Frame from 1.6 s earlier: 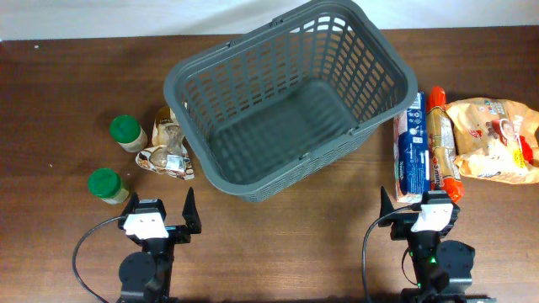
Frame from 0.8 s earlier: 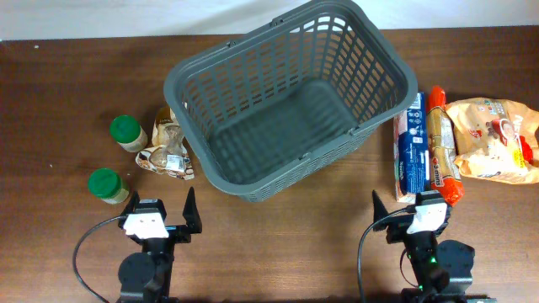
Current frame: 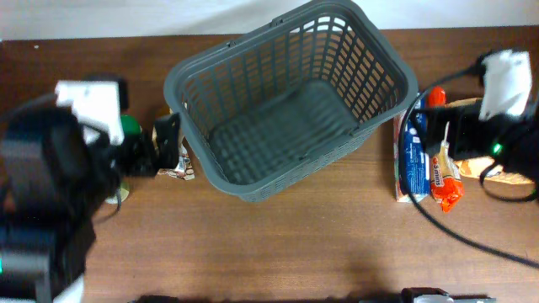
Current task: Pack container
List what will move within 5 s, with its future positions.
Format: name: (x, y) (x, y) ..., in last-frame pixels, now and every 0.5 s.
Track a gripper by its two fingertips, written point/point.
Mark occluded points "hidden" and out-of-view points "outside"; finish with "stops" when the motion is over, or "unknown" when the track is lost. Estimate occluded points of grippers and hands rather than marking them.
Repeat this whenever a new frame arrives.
grey plastic basket: (291, 101) (290, 98) (289, 95) (291, 90) (298, 85) stops
yellow coffee bag: (495, 141) (495, 141) (495, 141) (495, 141) (495, 141) (495, 141) (495, 140) (493, 141) (469, 103) (392, 57) (314, 94)
robot's left gripper: (120, 115)/(178, 116) (229, 165)/(231, 166) (264, 211)/(265, 212) (244, 186)/(245, 187) (204, 148)/(220, 155) (58, 114)/(120, 109) (103, 99)/(162, 100) (110, 107)/(168, 108) stops
robot's right gripper: (413, 108)/(470, 100) (402, 69)/(404, 70) (382, 85)/(382, 85) (387, 109)/(387, 109) (391, 92)/(391, 92) (516, 85)/outside (477, 134)/(522, 142) (495, 139)/(498, 140) (502, 84)/(505, 85) (345, 42)/(349, 40) (314, 94)/(329, 89)

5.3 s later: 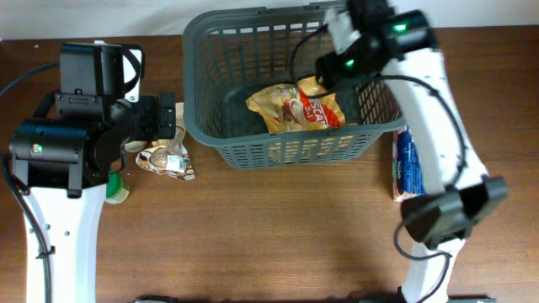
orange spaghetti packet: hidden (438, 149) (438, 149) (438, 149) (437, 149) (437, 149) (469, 110) (357, 61) (294, 62) (291, 81) (291, 81)
blue tissue multipack: (410, 147) (410, 147) (410, 147) (409, 147) (407, 147) (407, 147) (407, 147) (407, 147) (407, 147) (407, 147) (418, 137)
robot's right gripper: (323, 75)/(352, 64) (484, 65)/(531, 77) (428, 142)/(462, 153) (418, 144)/(447, 154) (433, 122)/(469, 132) (425, 138)/(452, 147) (449, 136)/(452, 137) (353, 31)/(355, 27) (290, 79)/(293, 61) outside (436, 104)/(464, 121)

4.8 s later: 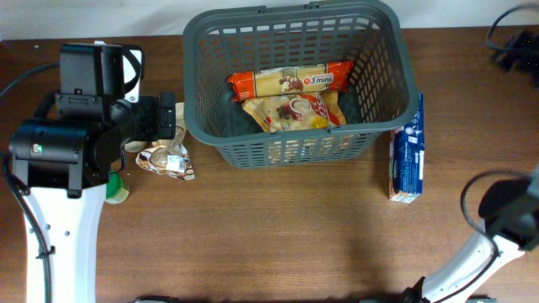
blue tissue multipack: (407, 147) (442, 116) (478, 79) (406, 51) (291, 60) (290, 84) stops
crumpled brown and beige pouch: (168, 145) (168, 145) (168, 145) (168, 145) (168, 145) (168, 145) (168, 145) (165, 143) (157, 126) (151, 67) (273, 36)
robot's left gripper: (110, 107)/(168, 109) (110, 107)/(168, 109) (110, 107)/(168, 109) (110, 107)/(168, 109) (110, 107)/(168, 109) (110, 107)/(168, 108) (108, 105)/(161, 102) (161, 150)/(199, 146) (166, 160)/(179, 158) (143, 56)/(143, 56) (315, 45)/(315, 45)
robot's right gripper: (487, 65)/(523, 83) (390, 135)/(412, 145) (482, 49)/(486, 51) (299, 25)/(301, 20) (284, 68)/(289, 46) outside (515, 41)/outside (500, 60)/(535, 91) (498, 62)/(534, 93) stops

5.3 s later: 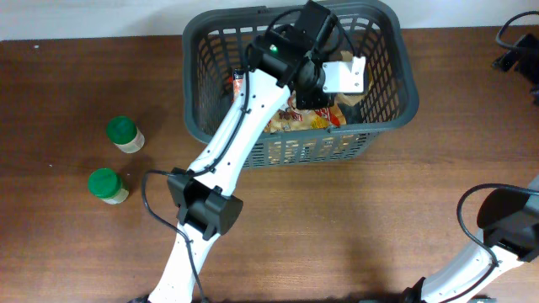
crumpled brown and beige pouch: (335, 86) (330, 111) stops
green-lidded jar: (125, 135) (125, 135) (125, 135) (125, 135) (125, 135) (127, 133) (128, 134) (120, 117) hidden hidden hidden
robot's left gripper: (333, 91)/(333, 91) (307, 27)/(323, 76) (83, 95)/(128, 86) (114, 133)/(150, 120) (123, 151)/(157, 139) (124, 146)/(150, 138) (127, 144)/(148, 137) (102, 81)/(127, 73) (207, 10)/(234, 32) (245, 96)/(259, 117) (235, 124)/(249, 142)

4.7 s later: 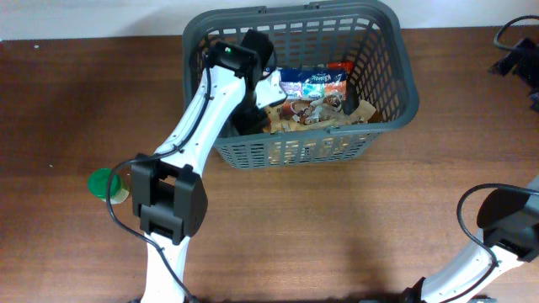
green-lidded jar: (109, 186) (109, 186) (109, 186) (109, 186) (109, 186) (109, 186) (109, 186) (109, 186) (110, 189) (106, 126) (101, 46)
robot's left gripper: (239, 114)/(253, 133) (228, 114)/(252, 142) (161, 29)/(213, 47) (69, 107)/(112, 94) (59, 159)/(110, 146) (77, 197)/(117, 179) (83, 194)/(121, 176) (98, 201)/(128, 185) (107, 195)/(125, 186) (88, 169)/(108, 159) (156, 23)/(184, 35)

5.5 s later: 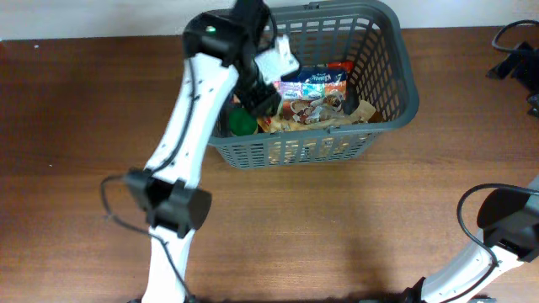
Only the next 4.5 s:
green-lidded jar: (243, 122) (243, 124) (243, 125) (243, 127) (242, 132) stops
green-lidded jar: hidden hidden hidden (247, 105) (252, 109) (258, 113) stops
robot's left gripper: (260, 93)/(273, 110) (243, 107)/(256, 121) (234, 103)/(248, 117) (227, 97)/(256, 123) (221, 63)/(256, 92) outside/(55, 49) outside/(46, 54) stops
robot's right gripper: (491, 75)/(526, 107) (490, 76)/(526, 108) (490, 76)/(526, 108) (490, 76)/(526, 108) (490, 76)/(526, 108) (490, 74)/(525, 106) (489, 73)/(524, 105) (488, 54)/outside (408, 174)/(452, 182) (396, 182)/(436, 189)

